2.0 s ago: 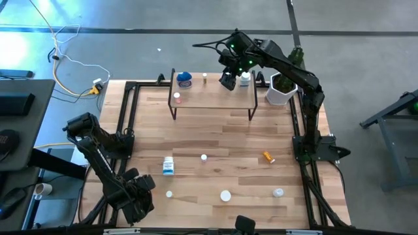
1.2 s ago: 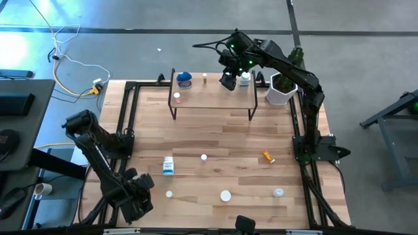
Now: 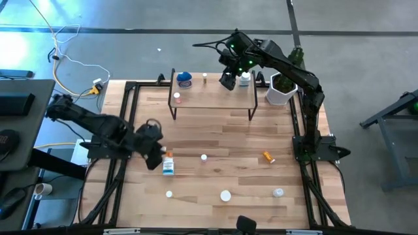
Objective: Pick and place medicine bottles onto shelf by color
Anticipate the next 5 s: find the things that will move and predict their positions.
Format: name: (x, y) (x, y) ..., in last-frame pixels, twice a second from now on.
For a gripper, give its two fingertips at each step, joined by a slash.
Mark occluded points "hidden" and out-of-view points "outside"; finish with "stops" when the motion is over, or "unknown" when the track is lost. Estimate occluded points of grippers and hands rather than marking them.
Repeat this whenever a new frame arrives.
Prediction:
small orange pill bottle: (167, 152) (172, 129) (178, 98) hidden hidden hidden hidden hidden hidden hidden hidden
robot's left gripper: (163, 148)/(165, 152) (168, 124)/(169, 128) (173, 94)/(175, 98) (182, 85)/(183, 90) (185, 89)/(187, 93) (185, 88)/(187, 92) (184, 88)/(186, 92) (184, 88)/(186, 93) (183, 87)/(186, 93) (182, 84)/(184, 91) (181, 82)/(183, 89)
robot's right gripper: (220, 81)/(223, 73) (220, 84)/(223, 76) (221, 84)/(225, 76) (220, 84)/(225, 76) (228, 78)/(234, 70) (229, 77)/(235, 70) (229, 78)/(234, 70) (229, 78)/(234, 69) (229, 78)/(234, 70) (228, 80)/(234, 73) (226, 86)/(231, 78)

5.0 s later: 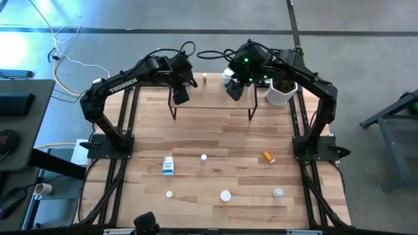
robot's left gripper: (181, 82)/(183, 89) (183, 90)/(185, 97) (187, 102)/(188, 109) (179, 112)/(181, 119) (175, 117)/(177, 123) (173, 123)/(175, 130) (168, 136)/(171, 142) (168, 146)/(171, 152) (165, 150)/(169, 156) stops
robot's right gripper: (226, 86)/(231, 78) (240, 88)/(247, 80) (241, 96)/(248, 87) (240, 104)/(245, 94) (247, 120)/(250, 108) (235, 139)/(236, 127) (217, 147)/(217, 135) (206, 151)/(206, 141) (204, 160)/(204, 150) (202, 162)/(202, 153) (202, 160)/(203, 153)

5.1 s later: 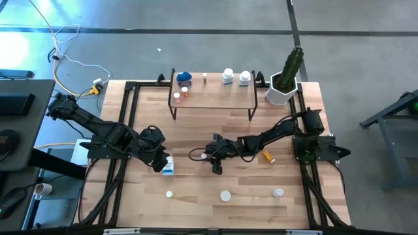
small pink pill bottle: (204, 158) (205, 142) (206, 125) (217, 105) (230, 87) (234, 92) (237, 93) stops
robot's left gripper: (166, 149)/(169, 155) (165, 149)/(169, 154) (168, 137)/(171, 143) (174, 128)/(177, 135) (177, 123)/(180, 129) (176, 115)/(180, 121) (177, 116)/(181, 121) (177, 116)/(182, 121) (178, 119)/(182, 125) (176, 121)/(183, 129) (167, 132)/(175, 138)
robot's right gripper: (202, 159)/(203, 154) (202, 159)/(202, 155) (200, 134)/(202, 130) (217, 99)/(219, 96) (227, 84)/(230, 81) (232, 91)/(235, 88) (234, 93)/(236, 90) (236, 94)/(238, 90) (235, 95)/(240, 89) (236, 92)/(242, 86) (241, 87)/(247, 80)

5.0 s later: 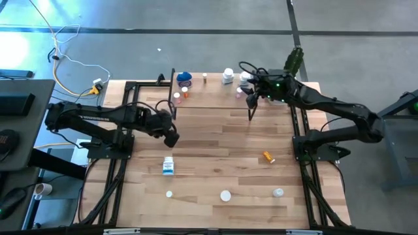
white bottle with blue label: (168, 166) (168, 166) (168, 166) (169, 165) (174, 163) (178, 161) hidden hidden (205, 114) (208, 103) (208, 99)
robot's left gripper: (167, 132)/(175, 138) (162, 146)/(172, 149) (161, 154)/(172, 155) (163, 158)/(174, 158) (166, 162)/(176, 163) (172, 159)/(179, 160) (187, 139)/(194, 140) (197, 119)/(203, 121) (205, 108)/(211, 110) (210, 92)/(217, 95) (208, 87)/(215, 89)
robot's right gripper: (241, 87)/(247, 80) (246, 83)/(252, 75) (246, 83)/(252, 75) stops

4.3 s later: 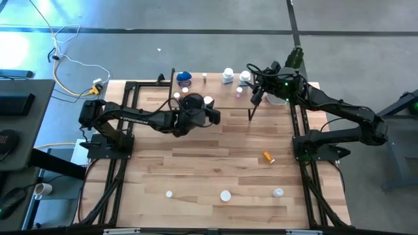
white bottle with blue label: (208, 104) (208, 101) (209, 97) stops
robot's left gripper: (207, 98)/(214, 101) (206, 85)/(214, 88) (208, 86)/(216, 88) (207, 85)/(214, 88) (205, 88)/(212, 91) (206, 89)/(214, 92) (206, 89)/(215, 92) (206, 87)/(216, 91) (205, 80)/(215, 83) (207, 84)/(215, 91) (210, 107)/(212, 118)
robot's right gripper: (245, 81)/(251, 72) (245, 81)/(251, 72) (245, 81)/(251, 72) (245, 81)/(251, 72) (245, 81)/(251, 72) (245, 81)/(251, 72) (245, 81)/(251, 72) (245, 81)/(251, 72) (245, 81)/(251, 72) (242, 86)/(247, 76) (240, 89)/(245, 80)

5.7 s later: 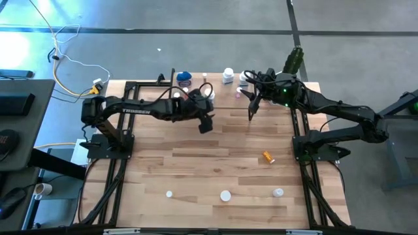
robot's left gripper: (210, 104)/(214, 114) (210, 98)/(214, 108) (209, 102)/(212, 112) (198, 112)/(199, 123) (194, 129)/(194, 139) (193, 138)/(193, 149) (190, 142)/(191, 153) stops
robot's right gripper: (240, 89)/(245, 80) (239, 91)/(244, 83) (235, 103)/(239, 95) (229, 134)/(233, 127) (228, 160)/(230, 152) (230, 182)/(230, 172) (228, 192)/(225, 179) (228, 197)/(222, 184) (227, 204)/(221, 191) stops

